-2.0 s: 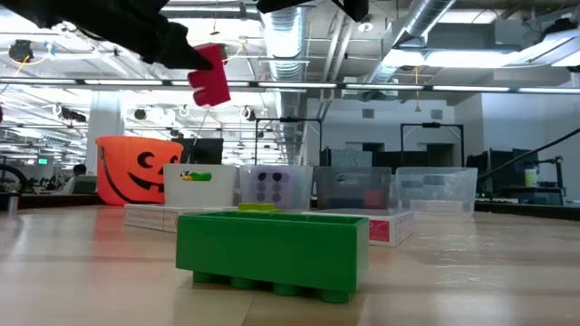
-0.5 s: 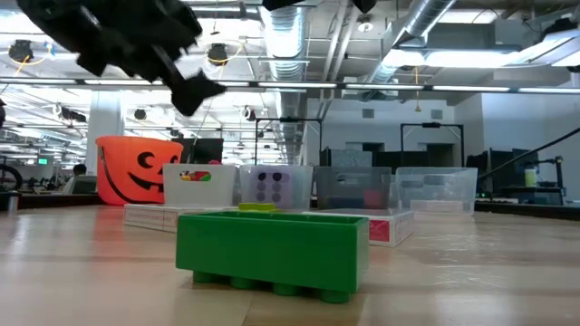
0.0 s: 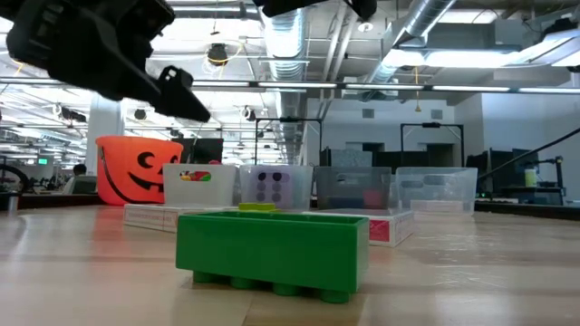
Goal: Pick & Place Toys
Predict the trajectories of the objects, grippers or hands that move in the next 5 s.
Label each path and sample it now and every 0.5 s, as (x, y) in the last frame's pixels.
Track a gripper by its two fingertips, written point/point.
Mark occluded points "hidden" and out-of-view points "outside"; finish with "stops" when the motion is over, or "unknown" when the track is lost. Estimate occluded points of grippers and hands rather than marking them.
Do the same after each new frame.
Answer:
lime green curved block: (257, 220) (257, 220) (257, 220) (257, 220) (257, 220) (259, 220) (267, 220) (275, 220) (278, 220) (266, 221) (272, 222)
red and white card box: (179, 218) (179, 218) (179, 218) (179, 218) (178, 218) (177, 218) (173, 218) (168, 218) stops
robot's left gripper: (209, 118)/(163, 101) (225, 120)/(193, 103) (239, 133)/(206, 114) (274, 201)/(251, 205) (262, 224)/(234, 237) (261, 225)/(233, 236) (266, 216)/(247, 220) (271, 205)/(262, 206) (278, 196)/(259, 209) (271, 203)/(247, 207) (261, 208)/(253, 209)
robot's right gripper: (259, 6)/(265, 14) (360, 90)/(367, 93) (348, 77)/(360, 82) (345, 75)/(363, 82) stops

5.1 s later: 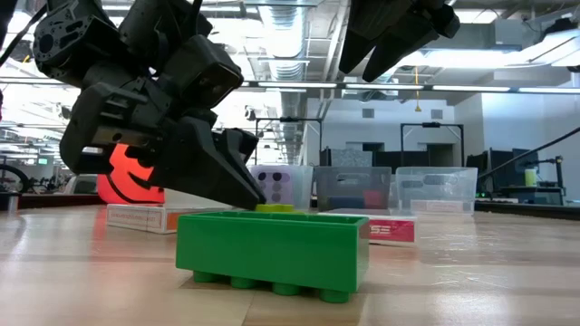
lime green curved block: (275, 222) (287, 222) (296, 222) (296, 222) (296, 222) (305, 223) (314, 223) (268, 225) (185, 226) (120, 227) (120, 227)
red and white card box: (368, 227) (371, 227) (374, 227) (374, 227) (374, 227) (383, 228) (392, 228) stops
robot's left gripper: (260, 207)/(255, 208) (267, 194)/(266, 194) (287, 172)/(269, 168) (311, 145)/(285, 131) (316, 152)/(290, 144) (335, 206)/(313, 212) (333, 230)/(321, 237) (336, 207)/(329, 209) (335, 71)/(335, 71) (269, 101)/(261, 94) (205, 81)/(124, 39)
robot's right gripper: (344, 72)/(364, 80) (344, 72)/(364, 80) (345, 72)/(364, 80) (345, 72)/(365, 80) (346, 72)/(365, 80) (346, 72)/(366, 81) (346, 72)/(365, 81) (346, 72)/(365, 81) (342, 13)/(362, 24) outside outside

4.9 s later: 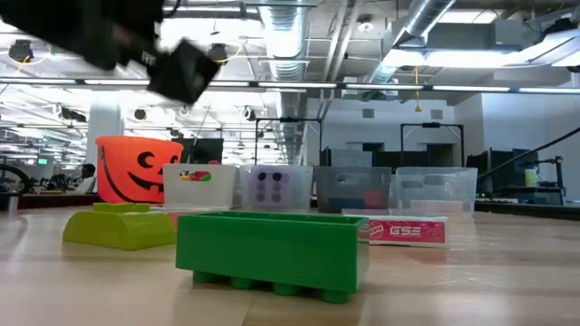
dark green toy brick: (273, 254) (273, 254) (273, 254) (277, 254) (306, 231) (361, 154) hidden hidden hidden hidden hidden
robot's left gripper: (186, 113)/(118, 82) (255, 121)/(161, 84) (276, 197)/(181, 187) (302, 236)/(213, 254) (289, 245)/(257, 255) (353, 130)/(355, 129) (313, 72)/(315, 65) outside outside outside outside
robot's right gripper: outside outside outside outside outside outside outside/(369, 7) outside outside outside outside

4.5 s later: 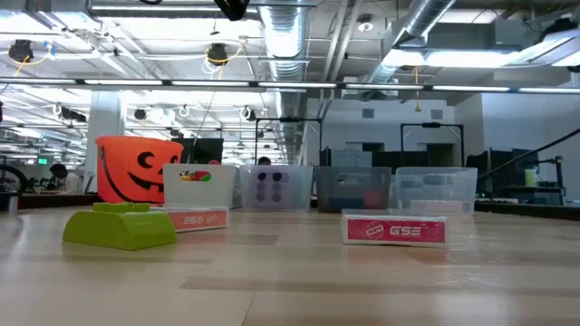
dark green toy brick: hidden hidden hidden (309, 8) (382, 49) (383, 118) (350, 159) (348, 197) stops
robot's left gripper: outside outside outside (271, 24)/outside (269, 27)/outside (268, 25)/outside (266, 29)/outside (265, 30)/(258, 0) (238, 13)/outside (141, 73)/(72, 41) (123, 148)/(67, 130)
robot's right gripper: outside outside outside outside (371, 47)/(378, 42) (381, 129)/(388, 123) (340, 157)/(348, 154) (332, 161)/(348, 153) (321, 115)/(342, 112) (326, 73)/(353, 81) (320, 78)/(348, 86)

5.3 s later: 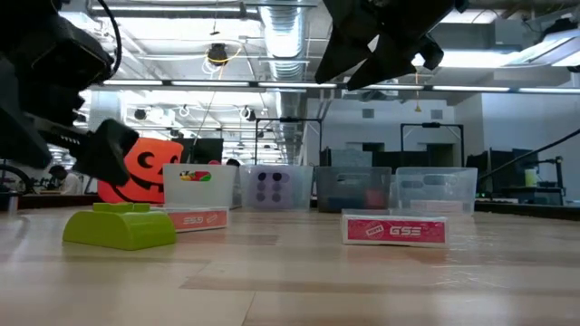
lime green curved block: (120, 227) (120, 227) (120, 227) (150, 225) (169, 222) (171, 222) (172, 221) (173, 221) (174, 220) (190, 125) (207, 30)
red and white card box: (167, 218) (180, 221) (187, 222) (217, 219) (232, 218) stops
robot's left gripper: (123, 180)/(50, 164) (147, 208)/(68, 199) (157, 191)/(65, 171) (179, 223)/(115, 231) (209, 179)/(152, 169) (190, 149)/(120, 130) (187, 229)/(129, 242) (211, 235)/(175, 248) (212, 236)/(197, 241) (270, 102)/(272, 98) (250, 26)/(238, 6)
robot's right gripper: (319, 81)/(347, 88) (319, 83)/(347, 89) (319, 83)/(347, 89) (319, 83)/(347, 89) (319, 82)/(347, 88) (319, 82)/(346, 88) (318, 82)/(346, 88) (318, 82)/(346, 88) (318, 82)/(346, 88) (305, 49)/(331, 53) (298, 27)/(313, 16)

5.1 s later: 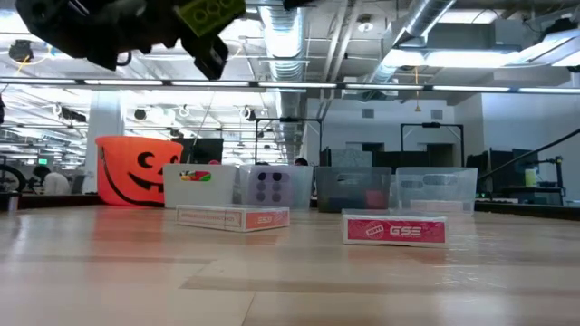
lime green curved block: (210, 11) hidden hidden hidden hidden hidden (346, 47) (367, 121) (357, 161) (368, 191) (372, 199)
robot's left gripper: (244, 10)/outside outside outside outside outside outside (225, 2)/outside (222, 30)/outside (223, 37)/outside (221, 39)/outside (222, 56)/(201, 11)
robot's right gripper: (289, 12)/(303, 3) outside outside outside outside outside (341, 61)/(347, 56) (355, 133)/(361, 130) (358, 164)/(367, 162) (337, 159)/(352, 155) (323, 73)/(354, 86)

